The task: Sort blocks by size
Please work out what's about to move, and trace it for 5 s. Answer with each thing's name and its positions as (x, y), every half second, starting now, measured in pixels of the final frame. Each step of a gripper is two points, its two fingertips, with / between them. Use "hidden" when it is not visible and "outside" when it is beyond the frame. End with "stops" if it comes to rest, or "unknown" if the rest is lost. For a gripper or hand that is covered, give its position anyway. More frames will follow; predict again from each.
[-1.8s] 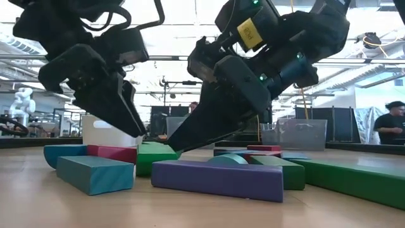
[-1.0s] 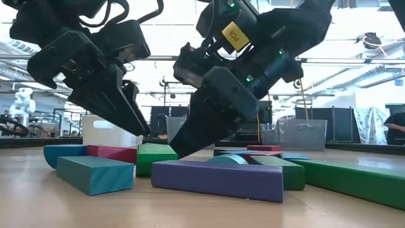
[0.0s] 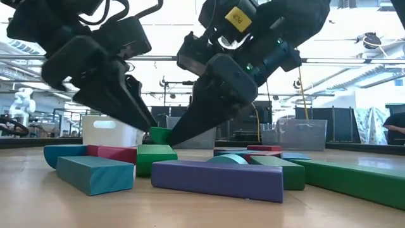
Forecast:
green half-round block: (163, 136) (161, 125) (161, 124) (177, 122) (194, 107) (198, 109) (195, 120) hidden hidden hidden hidden
robot's left gripper: (156, 128)/(148, 129) (163, 122)/(160, 120) (163, 122)/(161, 121) (173, 121)/(173, 123) (193, 108)/(195, 110) (195, 95)/(198, 96) (191, 119)/(194, 119) (189, 118)/(192, 118) (170, 102)/(170, 99) (151, 116)/(147, 115) (135, 128)/(130, 129)
robot's right gripper: (168, 141)/(169, 141) (162, 126)/(165, 128) (163, 124)/(165, 126) (210, 116)/(213, 115) (253, 143)/(255, 138) (251, 160)/(254, 156) (247, 158)/(250, 155) (236, 152)/(240, 150) (195, 101)/(196, 107) (179, 105)/(176, 111) (163, 132)/(156, 136)

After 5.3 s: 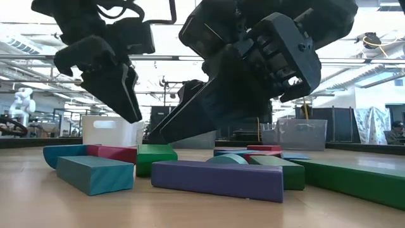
green rectangular block: (156, 160) (153, 160) (153, 158) (164, 145) (175, 132) (166, 98) (162, 72) (164, 62) (167, 56) (175, 66) (185, 88)
red half-round block: (113, 155) (112, 156) (111, 156) (108, 156) stops
long purple block: (218, 181) (226, 184) (233, 188) (232, 194) (231, 199) stops
robot's left gripper: (140, 121)/(135, 122) (143, 118)/(139, 119) (138, 117)/(134, 117) (141, 112)/(136, 115) (154, 84)/(145, 93) (156, 76)/(144, 88) (164, 64)/(156, 78) (172, 58)/(168, 65) (176, 61)/(173, 67) (187, 71)/(186, 74) (199, 87)/(200, 88)
robot's right gripper: (161, 133)/(151, 139) (150, 156)/(147, 161) (148, 178)/(148, 178) (169, 159)/(167, 161) (164, 131)/(166, 136) (157, 85)/(154, 100) (152, 54)/(147, 70) (154, 45)/(147, 62) (174, 63)/(170, 78) (218, 94)/(216, 103) (225, 98)/(222, 109)

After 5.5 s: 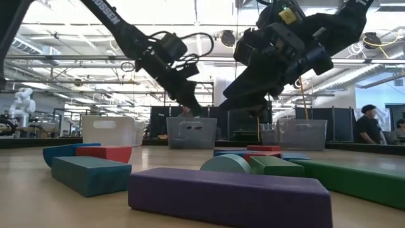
red half-round block: (104, 156) (104, 156) (104, 156) (104, 156) (104, 156) (98, 155) (97, 156) (98, 156) (98, 156) (98, 156) (131, 149)
robot's left gripper: (199, 111)/(201, 112) (197, 115)/(200, 115) (189, 81)/(190, 80) (160, 77)/(160, 75) (131, 104)/(130, 102) (124, 99)/(124, 98) (127, 96)/(127, 95) (128, 96)/(128, 95) (128, 95)/(129, 94) (128, 95)/(129, 94) (131, 93)/(132, 92)
robot's right gripper: (223, 95)/(220, 107) (220, 96)/(217, 105) (195, 103)/(195, 110) (150, 127)/(148, 131) (127, 131)/(122, 137) (109, 153)/(105, 152) (110, 168)/(103, 163) (125, 165)/(110, 164) (109, 155)/(94, 151) (109, 159)/(101, 157) (137, 145)/(131, 147)

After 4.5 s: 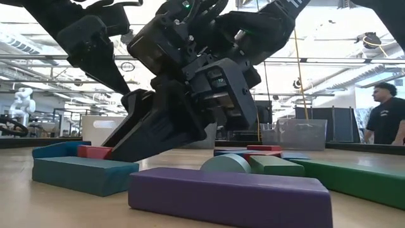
red half-round block: (98, 156) (131, 149) (175, 125) (198, 95) (204, 77) (203, 72) (202, 67) (200, 64) (199, 63) stops
robot's left gripper: (128, 95)/(129, 94) (131, 93)/(132, 92) (141, 85)/(142, 83) (162, 58)/(163, 56) (182, 61)/(179, 64) (196, 68)/(191, 78) (201, 61)/(196, 75) (202, 60)/(198, 70) (208, 57)/(204, 65) (209, 56)/(207, 62) (209, 57)/(207, 62)
robot's right gripper: (109, 159)/(101, 157) (137, 145)/(131, 147) (182, 123)/(172, 126) (204, 86)/(196, 91) (205, 79)/(200, 86) (206, 69)/(200, 77) (202, 64)/(196, 72) (198, 56)/(194, 65) stops

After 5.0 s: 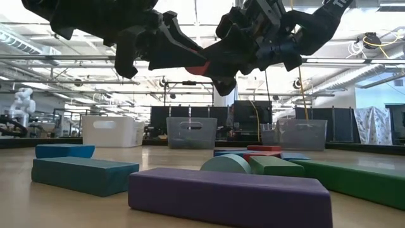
red half-round block: (197, 62) (196, 57) (196, 59) (196, 60) (196, 64) (193, 79) (190, 94) (188, 103) hidden hidden hidden
robot's left gripper: (209, 57)/(207, 62) (207, 51)/(206, 55) (205, 53)/(205, 58) (205, 54)/(205, 59) (207, 62)/(208, 66) (196, 91)/(199, 92) (192, 92)/(194, 92) (196, 98)/(200, 98) (195, 108)/(199, 107) (182, 93)/(184, 92) (151, 99)/(150, 98)
robot's right gripper: (196, 54)/(192, 64) (193, 44)/(188, 58) (189, 50)/(186, 64) (205, 45)/(200, 65) (245, 44)/(242, 60) (247, 49)/(245, 64) (246, 52)/(245, 67) (246, 52)/(245, 67) (247, 56)/(246, 70) (229, 71)/(226, 85) (181, 94)/(179, 107)

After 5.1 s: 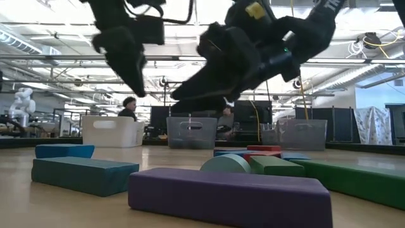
blue half-round block: (65, 155) (65, 155) (62, 155) (59, 155) (63, 155) (67, 154) (88, 135) (144, 108) (163, 87) (172, 68) (180, 53)
robot's left gripper: (143, 98)/(141, 97) (99, 109)/(95, 109) (67, 116)/(61, 115) (72, 113)/(66, 111) (75, 110)/(70, 108) (77, 109)/(72, 107) (82, 104)/(76, 102) (111, 86)/(104, 86) (168, 49)/(162, 52) (184, 49)/(173, 56) (190, 53)/(184, 58)
robot's right gripper: (171, 94)/(170, 108) (110, 115)/(117, 129) (64, 129)/(81, 138) (59, 152)/(80, 153) (58, 146)/(76, 148) (71, 155)/(80, 155) (93, 137)/(98, 139) (152, 116)/(152, 122) (189, 74)/(184, 85) (187, 56)/(182, 69) (185, 48)/(180, 60)

